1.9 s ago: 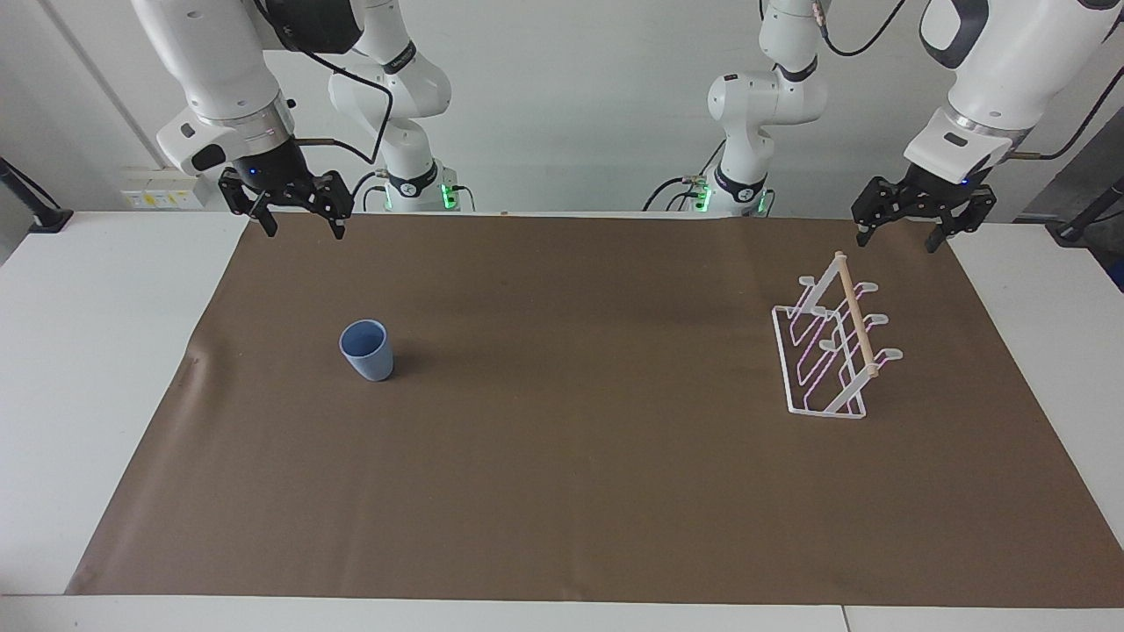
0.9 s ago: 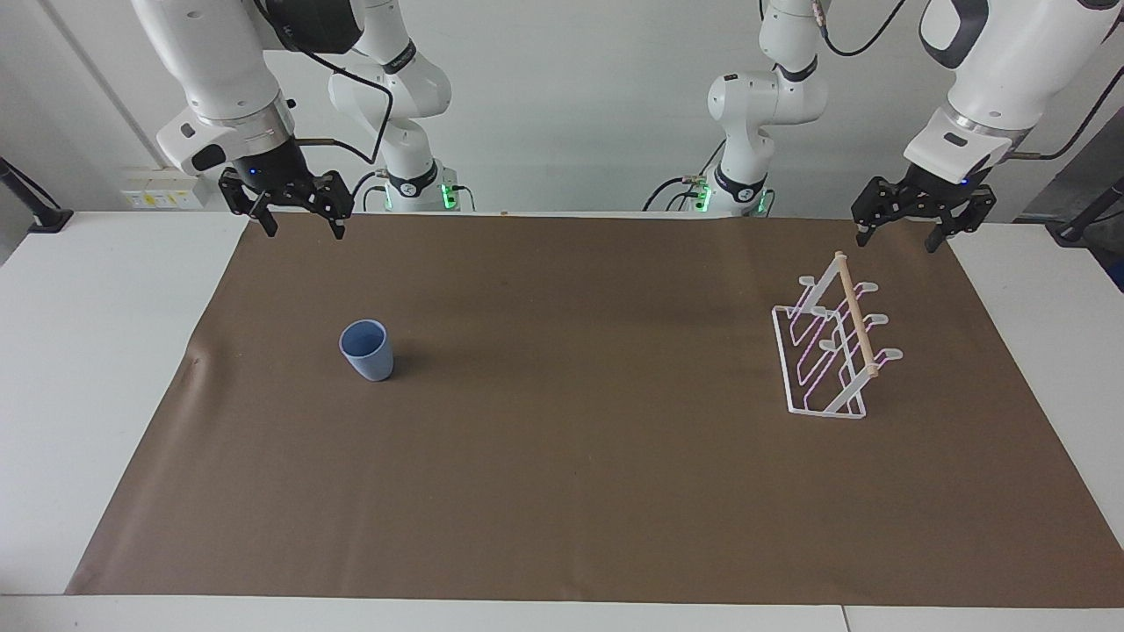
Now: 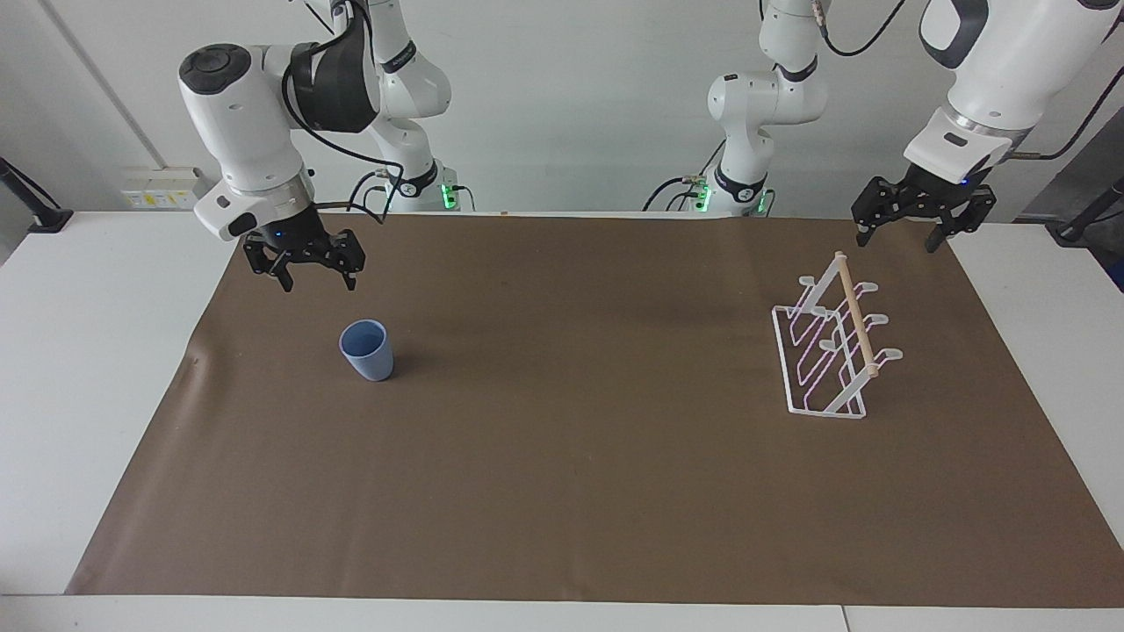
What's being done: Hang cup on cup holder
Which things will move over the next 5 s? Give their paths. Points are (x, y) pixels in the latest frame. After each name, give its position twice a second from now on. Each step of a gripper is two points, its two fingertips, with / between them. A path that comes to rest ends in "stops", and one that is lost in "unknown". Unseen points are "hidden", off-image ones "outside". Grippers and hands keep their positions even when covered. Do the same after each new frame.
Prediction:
blue plastic cup: (367, 349) (367, 349) (367, 349) (367, 349) (367, 349) (368, 347) (383, 335) (439, 313) (498, 279) (551, 250) (583, 243)
robot's left gripper: (864, 241)/(929, 246) (864, 241)/(928, 246) (860, 241)/(925, 246) (855, 241)/(919, 247) (854, 241)/(919, 247) (854, 241)/(919, 247) (854, 241)/(918, 247) (854, 239)/(919, 245) (854, 230)/(918, 235) (842, 232)/(904, 238) (771, 225)/(831, 252)
robot's right gripper: (290, 283)/(349, 283) (303, 321)/(357, 315) (306, 339)/(357, 330) (316, 344)/(364, 336) (330, 347)/(356, 342) (344, 345)/(346, 345) (351, 333)/(353, 332) (406, 315)/(408, 314) (474, 281)/(474, 280) (532, 255)/(532, 254) (576, 247)/(577, 246)

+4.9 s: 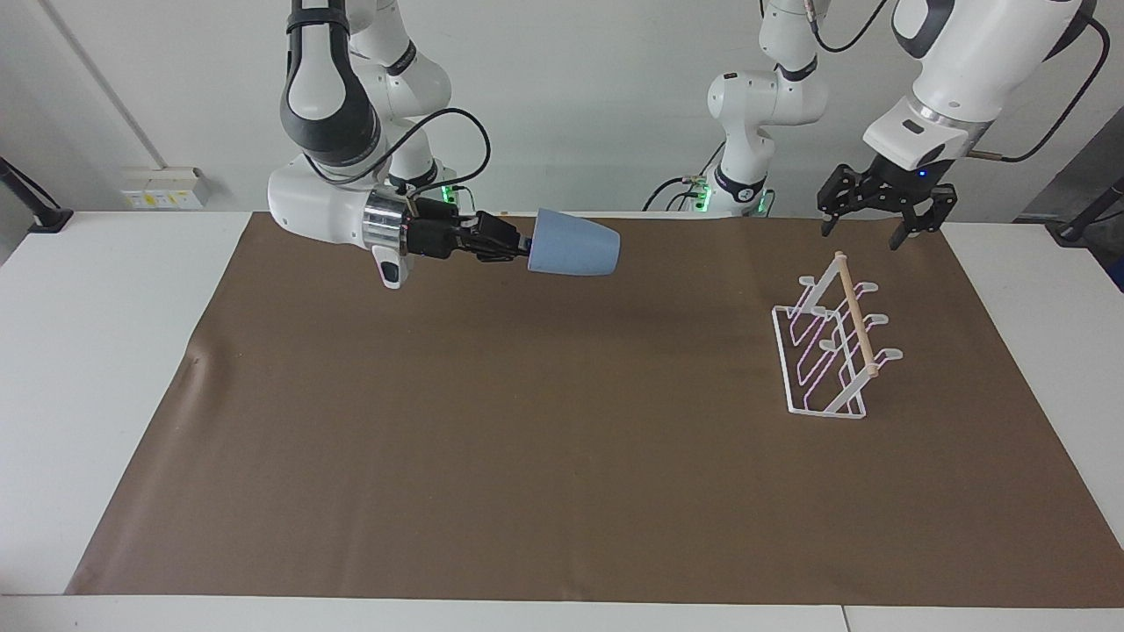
blue plastic cup: (573, 244) (609, 239) (607, 242) (609, 236) (611, 226) (611, 225) (610, 225) (607, 227) (605, 230) (609, 237) (696, 261)
robot's left gripper: (798, 229)/(860, 251) (706, 207)/(748, 247) (635, 188)/(662, 229) (634, 202)/(659, 241) (635, 201)/(662, 241) (622, 219)/(647, 260) (595, 214)/(621, 253) (592, 219)/(615, 256) (591, 222)/(614, 257) (599, 229)/(622, 264) (680, 252)/(709, 284)
robot's right gripper: (566, 250)/(566, 249) (583, 246)/(583, 245) (582, 247)/(583, 246) (581, 246)/(582, 245) (584, 235)/(584, 234) (582, 236)/(583, 235) (582, 236)/(582, 235) (579, 238)/(580, 237) (575, 240)/(576, 236) (530, 266)/(542, 243) (422, 317)/(457, 302)

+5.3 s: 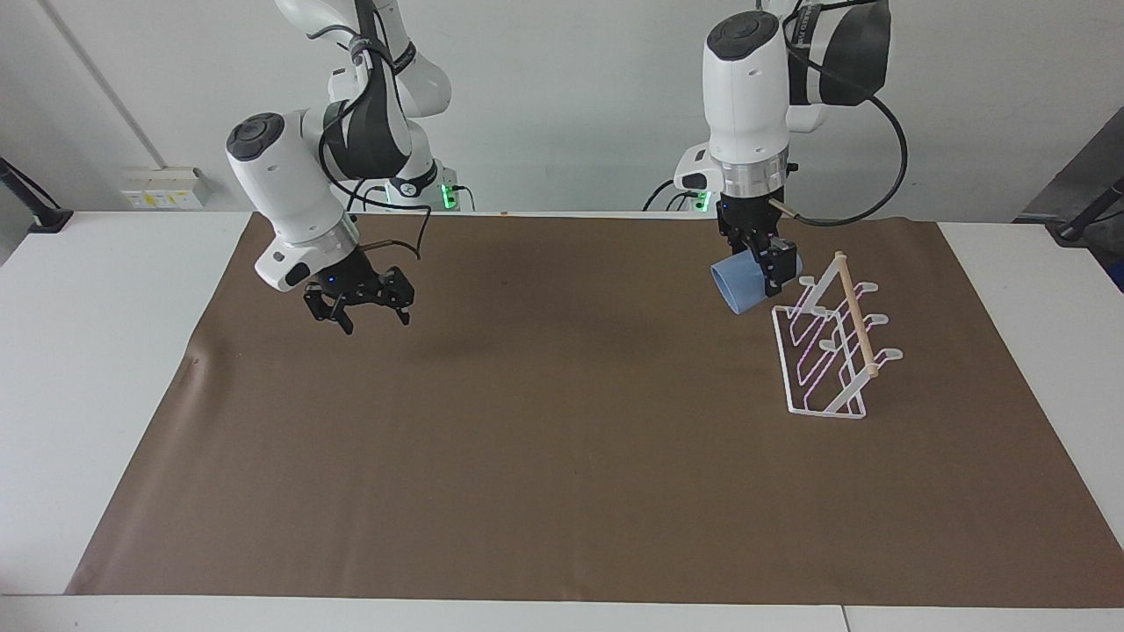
blue plastic cup: (753, 276) (801, 304) (827, 307) (831, 312) (835, 321) (841, 325) (840, 326) (837, 337) (809, 359) stops
robot's left gripper: (732, 259)/(762, 288) (785, 291)/(811, 320) (825, 295)/(842, 327) (833, 297)/(848, 330) (837, 309)/(848, 343) (841, 310)/(852, 343) (845, 315)/(855, 349) (844, 315)/(855, 355) (842, 313)/(855, 353) (832, 292)/(865, 329) (833, 279)/(894, 305)
robot's right gripper: (365, 329)/(414, 319) (338, 307)/(397, 304) (301, 246)/(367, 245) (287, 235)/(353, 237) (284, 235)/(350, 237) (259, 238)/(325, 239) (268, 237)/(333, 239) stops

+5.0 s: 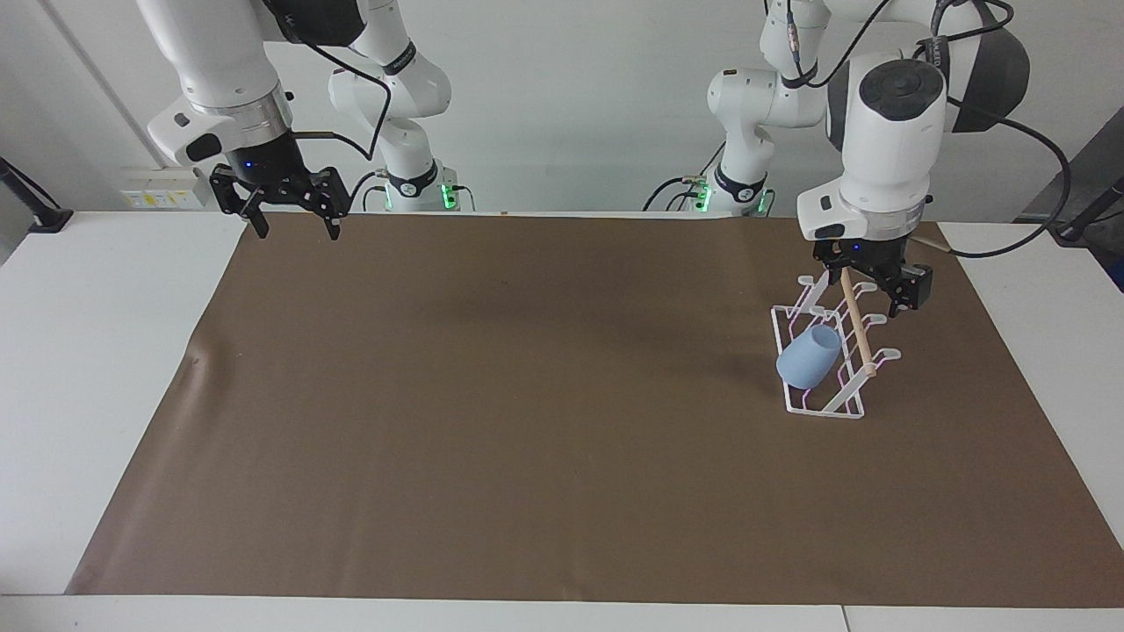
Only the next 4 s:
robot's left gripper: (833, 279)/(894, 305) (822, 252)/(888, 266) (825, 229)/(890, 239) (839, 220)/(905, 228) (828, 225)/(891, 232) (828, 229)/(891, 236) (846, 229)/(908, 234) stops

